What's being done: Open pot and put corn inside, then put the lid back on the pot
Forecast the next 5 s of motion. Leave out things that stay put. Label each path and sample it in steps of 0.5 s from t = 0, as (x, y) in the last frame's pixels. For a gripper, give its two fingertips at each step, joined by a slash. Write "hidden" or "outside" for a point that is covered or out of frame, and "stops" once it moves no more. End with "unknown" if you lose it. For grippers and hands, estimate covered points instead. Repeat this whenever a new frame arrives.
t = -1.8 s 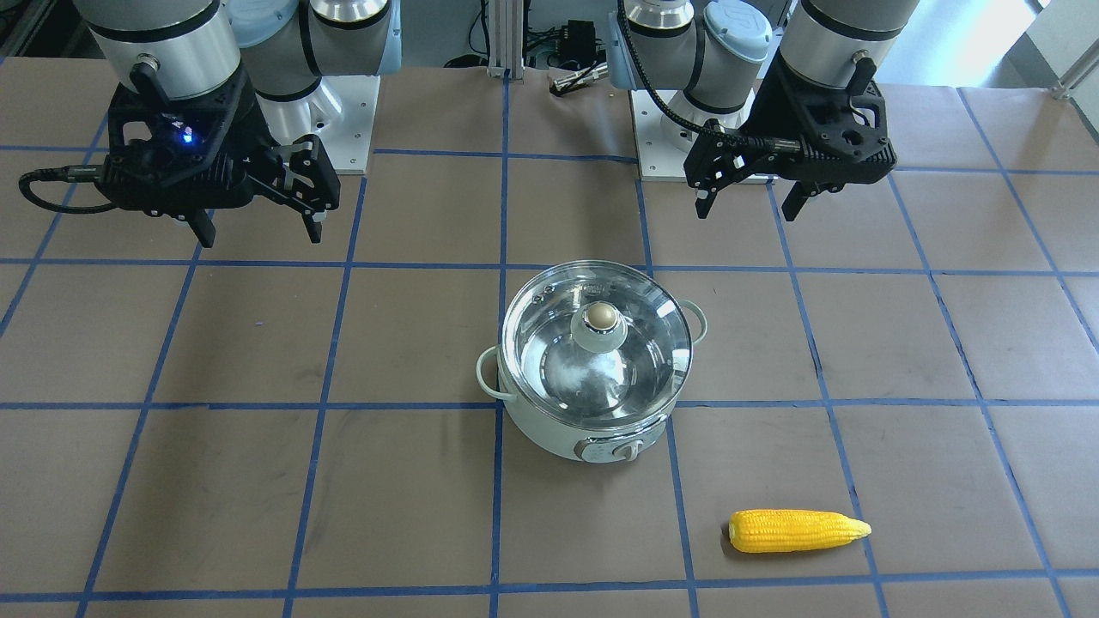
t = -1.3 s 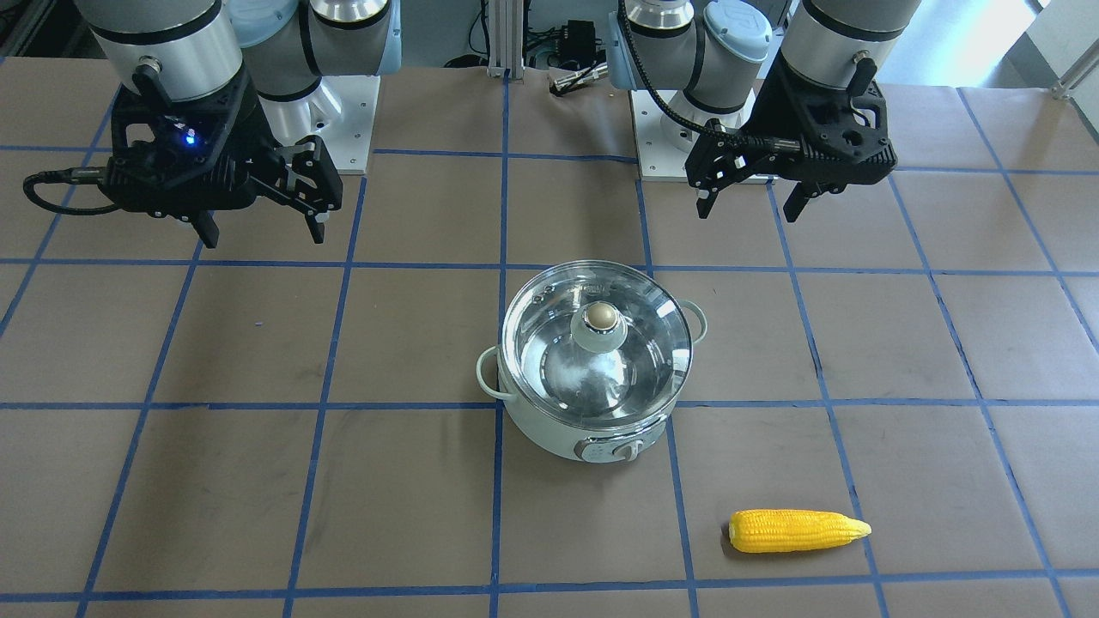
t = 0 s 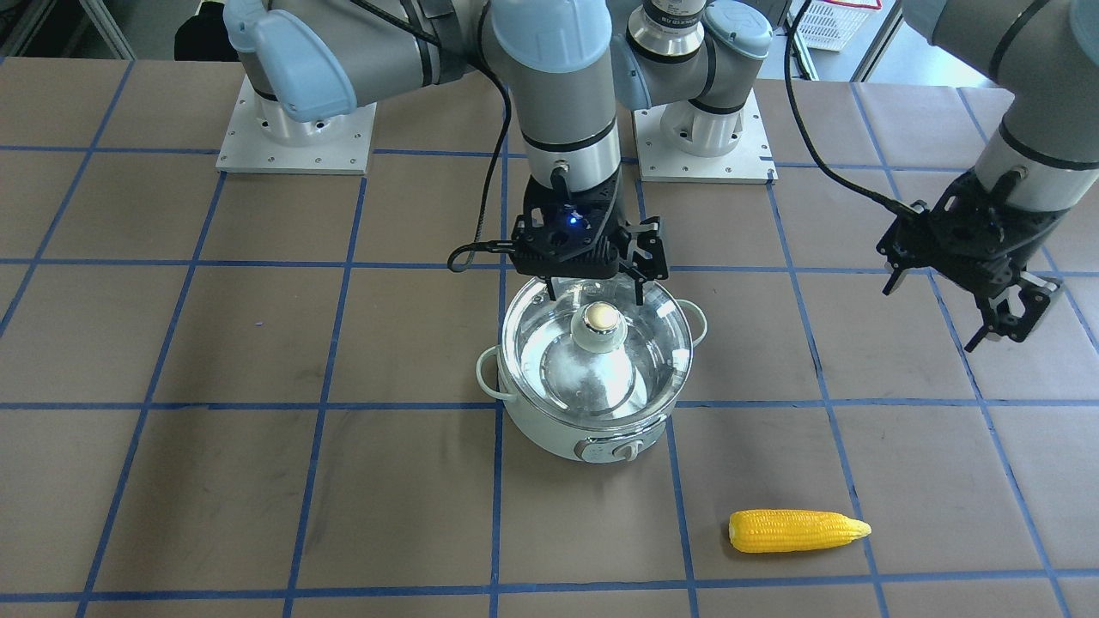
glass pot lid: (596, 342) (596, 342) (596, 342) (596, 342) (588, 341) (478, 335) (367, 328) (270, 323) (260, 324) (249, 325) (241, 326)
yellow corn cob: (797, 530) (797, 530) (797, 530) (797, 530) (797, 530) (799, 528) (800, 526) (794, 516) (734, 458) (673, 401) (621, 353)
robot's left gripper: (964, 341)/(889, 290) (938, 444)/(878, 383) (900, 492)/(853, 429) (872, 535)/(829, 473) (842, 549)/(804, 487) (829, 554)/(793, 491) (818, 547)/(793, 501) (827, 532)/(811, 503) (835, 439)/(819, 409) (710, 377)/(699, 351) (638, 365)/(633, 340)
robot's right gripper: (635, 305)/(556, 299) (652, 321)/(579, 309) (645, 334)/(576, 323) (629, 338)/(569, 328) (617, 336)/(579, 330) (600, 328)/(559, 322) (445, 316)/(398, 311) (280, 307)/(228, 302) (257, 310)/(205, 305) stops

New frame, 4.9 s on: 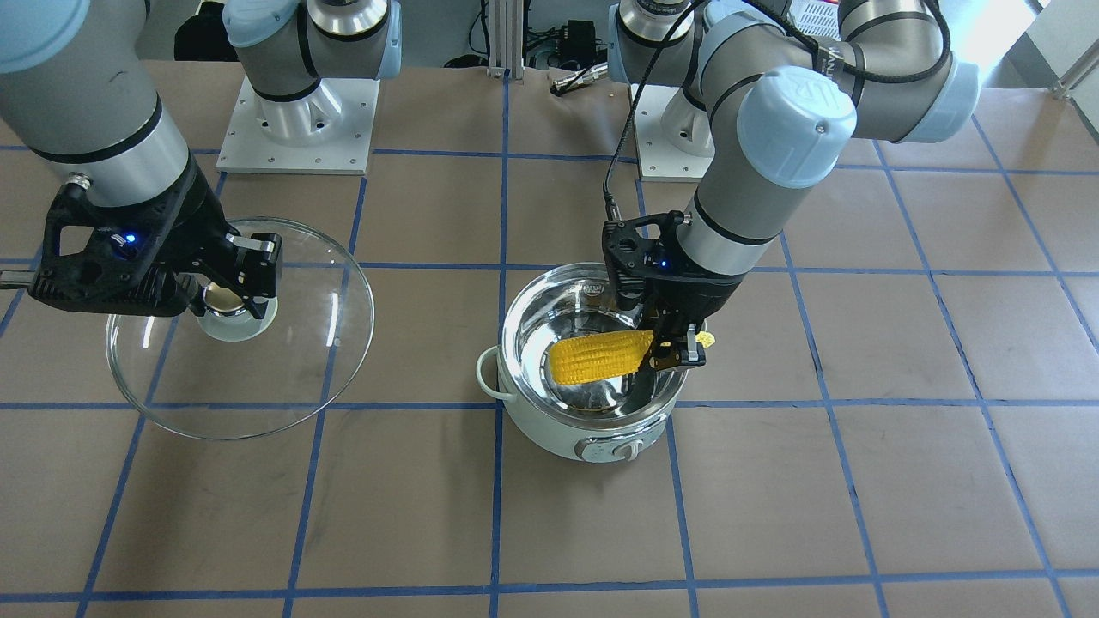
glass pot lid: (240, 326) (242, 326) (244, 326) (246, 326) (249, 326) (301, 320) (352, 315) (450, 313) (542, 316) (604, 318) (613, 319)
yellow corn cob: (623, 354) (611, 351) (599, 349) (590, 353) (589, 374) (586, 366) (584, 358) stops
robot's left gripper: (645, 367)/(638, 342) (623, 360)/(619, 335) (608, 362)/(605, 338) (605, 366)/(603, 342) (610, 383)/(602, 336) (621, 357)/(605, 295) (654, 301)/(621, 240) (711, 264)/(644, 215) (791, 257)/(706, 235) (856, 250)/(774, 249) (860, 250)/(780, 253)
robot's right gripper: (257, 309)/(205, 306) (261, 309)/(209, 306) (262, 309)/(210, 306) (262, 309)/(210, 306) (262, 309)/(210, 306) (273, 305)/(221, 302) (366, 295)/(316, 292) (478, 290)/(430, 288) (575, 294)/(531, 294) (633, 299)/(592, 300) (632, 302)/(593, 302)

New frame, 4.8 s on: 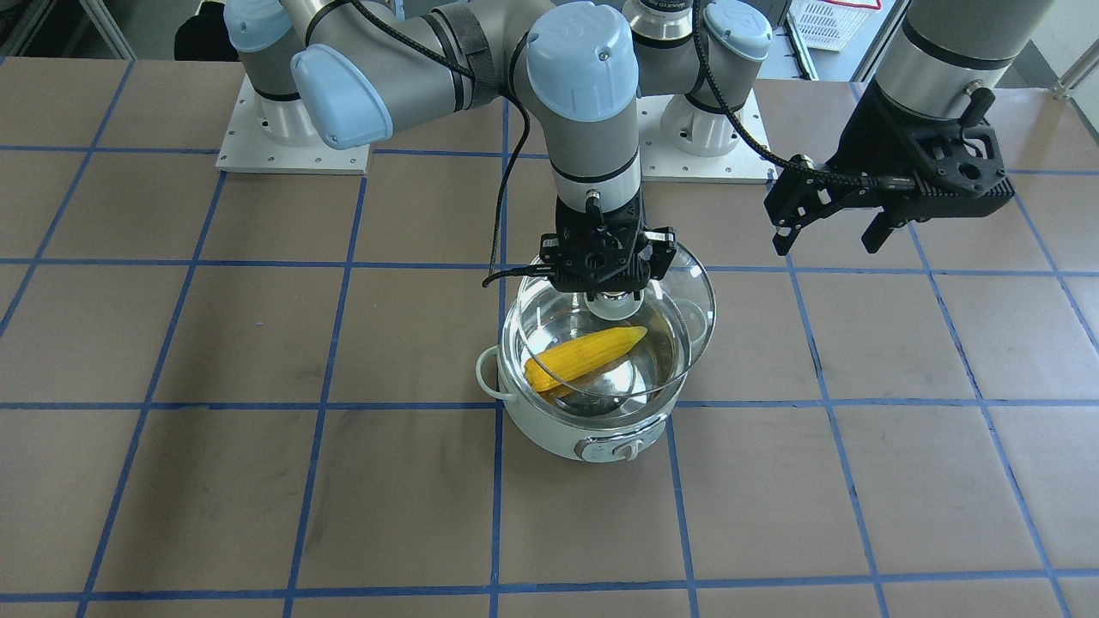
glass pot lid: (615, 318) (612, 322) (608, 326) (606, 330) (605, 333) (603, 334) (602, 336) stops
robot's left gripper: (861, 248)/(780, 251) (855, 252)/(775, 255) (836, 258)/(758, 259) stops
robot's right gripper: (634, 300)/(594, 300) (631, 307)/(592, 307) (628, 313)/(589, 314) (623, 316)/(583, 316) (623, 317)/(583, 318) (621, 320)/(582, 320) (619, 322)/(580, 323) (617, 323)/(578, 324) (618, 323)/(580, 324) (616, 326)/(576, 326) (627, 331)/(572, 332)

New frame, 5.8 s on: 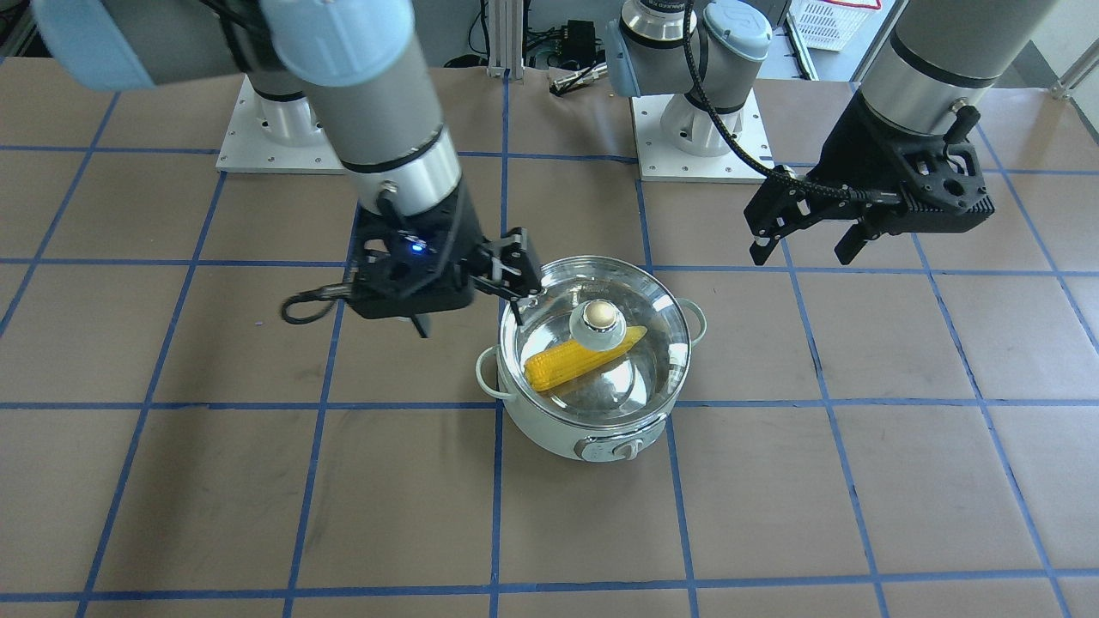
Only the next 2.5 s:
robot's left gripper: (835, 259)/(757, 260) (844, 252)/(765, 256) (830, 234)/(749, 240) stops
robot's right gripper: (512, 324)/(425, 334) (284, 255)/(185, 271) (229, 224)/(125, 231) (285, 225)/(182, 227) (305, 225)/(204, 229) (307, 223)/(206, 228)

